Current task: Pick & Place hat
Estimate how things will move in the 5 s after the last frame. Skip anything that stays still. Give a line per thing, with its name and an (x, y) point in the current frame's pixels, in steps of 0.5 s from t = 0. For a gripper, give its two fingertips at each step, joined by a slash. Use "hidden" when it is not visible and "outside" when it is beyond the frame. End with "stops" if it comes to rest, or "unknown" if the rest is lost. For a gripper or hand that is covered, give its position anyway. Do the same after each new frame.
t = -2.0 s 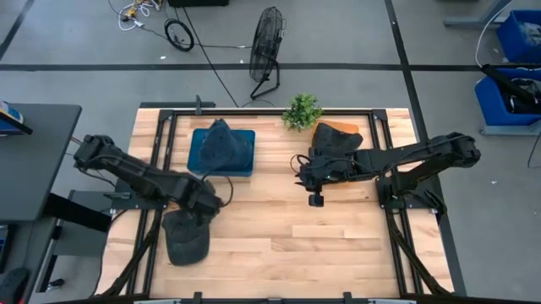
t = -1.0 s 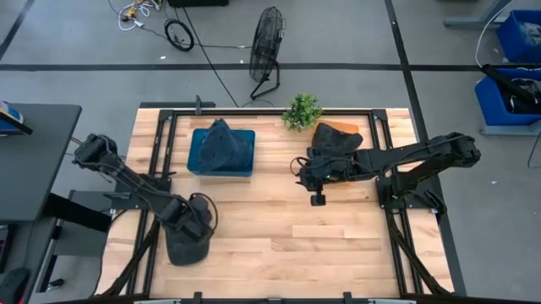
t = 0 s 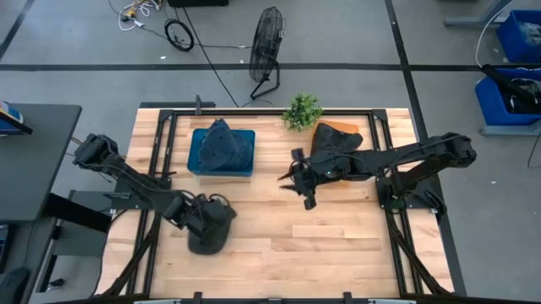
black baseball cap: (211, 226) (238, 197) (252, 182) (255, 182) (255, 182) (255, 181) (293, 166) (330, 148) stops
robot's left gripper: (221, 225)/(221, 225) (244, 197)/(244, 197) (257, 184)/(257, 185) (261, 184)/(261, 184) (261, 186)/(261, 187) (263, 184)/(263, 184) (263, 168)/(263, 177) (261, 160)/(262, 169) (260, 158)/(261, 167) (259, 152)/(260, 161) (258, 151)/(260, 159)
robot's right gripper: (280, 187)/(278, 180) (266, 203)/(261, 192) (264, 198)/(260, 186) (263, 195)/(260, 184) (265, 188)/(263, 176) (270, 183)/(270, 181) (296, 169)/(296, 169) (345, 151)/(345, 151) (344, 153)/(343, 153) (348, 155)/(347, 151) (347, 156)/(346, 151)

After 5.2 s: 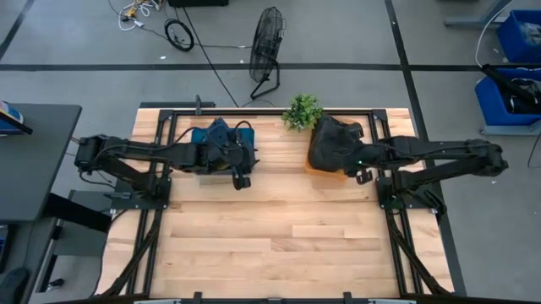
robot's left gripper: (258, 150)/(260, 159) (216, 130)/(219, 138) (193, 131)/(196, 138) (188, 135)/(192, 141) (199, 144)/(202, 150) (203, 148)/(206, 155) stops

